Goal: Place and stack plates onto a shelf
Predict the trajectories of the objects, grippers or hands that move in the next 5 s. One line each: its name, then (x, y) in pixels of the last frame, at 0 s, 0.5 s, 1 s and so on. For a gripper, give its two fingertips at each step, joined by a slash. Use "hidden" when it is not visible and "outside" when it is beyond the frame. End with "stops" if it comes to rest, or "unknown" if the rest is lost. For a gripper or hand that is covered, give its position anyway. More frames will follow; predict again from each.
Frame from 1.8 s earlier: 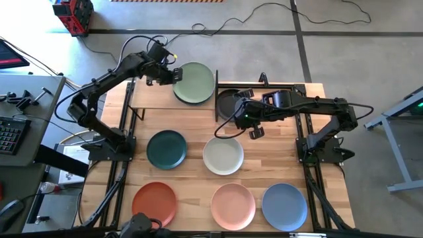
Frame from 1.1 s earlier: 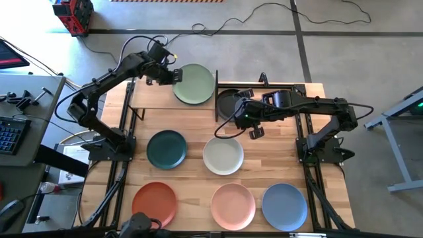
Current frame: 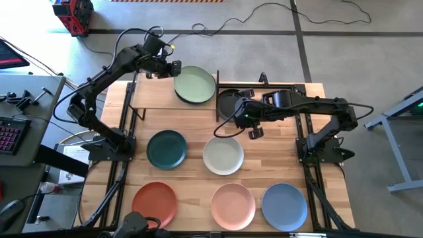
robot's left gripper: (175, 76)/(178, 76) (174, 79)/(178, 79) (174, 79)/(177, 79) (174, 84)/(176, 85) (172, 119)/(174, 121) (170, 144)/(172, 147) (169, 163)/(171, 165) (170, 166)/(172, 169) stops
robot's right gripper: (240, 118)/(239, 112) (240, 118)/(239, 112) (240, 118)/(239, 112) (241, 118)/(240, 112) (242, 120)/(241, 114) (244, 132)/(244, 125) (243, 132)/(244, 126) (242, 134)/(244, 129) stops

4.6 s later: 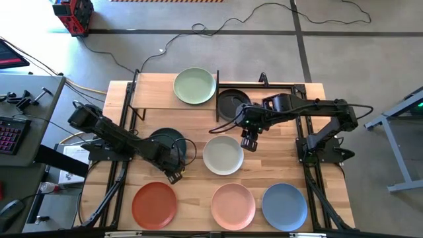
dark teal plate: (167, 147) (167, 148) (167, 148) (165, 149) (165, 150) (165, 150) (165, 148) (170, 144) (178, 137) (184, 129) (187, 127)
robot's left gripper: (172, 168)/(174, 170) (171, 166)/(173, 169) (170, 164)/(172, 167) (168, 165)/(170, 168) (172, 167)/(172, 167) (169, 167)/(169, 167) (164, 169)/(164, 169) (165, 166)/(165, 166) (167, 155)/(167, 155) (172, 145)/(172, 145) (176, 143)/(176, 143)
robot's right gripper: (241, 136)/(243, 130) (241, 136)/(243, 130) (241, 136)/(242, 130) (241, 136)/(242, 131) (240, 136)/(241, 131) (236, 138)/(238, 132) (229, 140)/(233, 133) (217, 130)/(222, 125) (207, 126)/(213, 121) (206, 124)/(212, 118) (207, 121)/(213, 116)

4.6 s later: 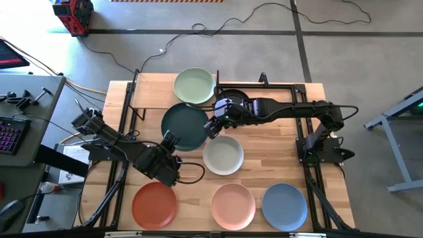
dark teal plate: (186, 127) (188, 127) (190, 128) (191, 129) (192, 132) (195, 133) (197, 134) (199, 133) (197, 129) (199, 128) (201, 129)
robot's left gripper: (173, 144)/(173, 144) (177, 143)/(177, 143) (181, 145)/(180, 146) (181, 147)/(181, 149) (181, 147)/(181, 152) (186, 152)/(186, 153) (189, 153)/(189, 153) (192, 152)/(192, 152) (193, 149)/(193, 149) (193, 149)/(193, 150) (194, 148)/(194, 153)
robot's right gripper: (206, 123)/(212, 118) (208, 121)/(213, 116) (211, 119)/(211, 118) (211, 119)/(211, 119) (211, 119)/(211, 119) (212, 119)/(212, 119) (213, 121)/(213, 121) (212, 122)/(214, 119) (216, 120)/(217, 120) stops

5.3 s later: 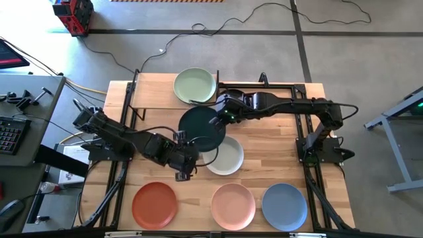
dark teal plate: (202, 129) (199, 100) (196, 72) (197, 57) (200, 45) (198, 61) (195, 76) (195, 81) (196, 83) stops
robot's left gripper: (193, 152)/(194, 158) (193, 144)/(194, 148) (185, 115)/(187, 118) (174, 95)/(176, 99) (170, 88)/(172, 91) (165, 85)/(168, 88) stops
robot's right gripper: (218, 117)/(218, 117) (220, 102)/(220, 102) (214, 68)/(214, 68) (221, 38)/(221, 38) (219, 34)/(219, 34) (215, 57)/(215, 57) (211, 71)/(211, 71) (211, 73)/(211, 73) (211, 72)/(212, 71) (213, 74)/(215, 72) (215, 79)/(218, 78)

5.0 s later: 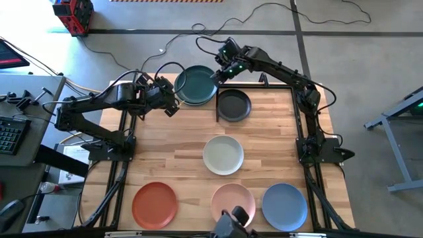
robot's left gripper: (166, 86)/(168, 89) (166, 86)/(168, 89) (172, 101)/(174, 104) (170, 131)/(172, 133) (162, 156)/(163, 159) (153, 174)/(154, 178) (163, 186)/(163, 189) (166, 188)/(167, 192) stops
robot's right gripper: (215, 79)/(218, 78) (214, 82)/(216, 80) (219, 81)/(220, 79) (233, 96)/(234, 93) (227, 116)/(228, 113) (227, 148)/(228, 145) (231, 177)/(231, 173) (233, 187)/(233, 183) stops

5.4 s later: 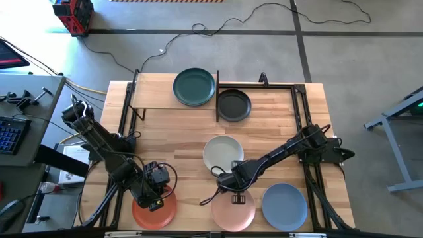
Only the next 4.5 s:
pink plate: (233, 208) (235, 207) (231, 199) (225, 183) (221, 158) (221, 137) (222, 120) (220, 114) (214, 114) (213, 114)
robot's left gripper: (167, 187)/(168, 191) (167, 187)/(168, 191) (170, 183)/(171, 186) (177, 171)/(179, 174) (183, 154)/(185, 157) (184, 134)/(186, 136) (190, 122)/(192, 124) (193, 111)/(196, 113) (192, 108)/(195, 110) (193, 108)/(194, 109)
robot's right gripper: (234, 187)/(234, 185) (236, 184)/(236, 184) (231, 178)/(231, 178) (227, 161)/(227, 161) (226, 136)/(226, 136) (230, 112)/(230, 112) (232, 103)/(232, 103) (231, 97)/(231, 97) (225, 97)/(225, 97) (225, 96)/(225, 96)

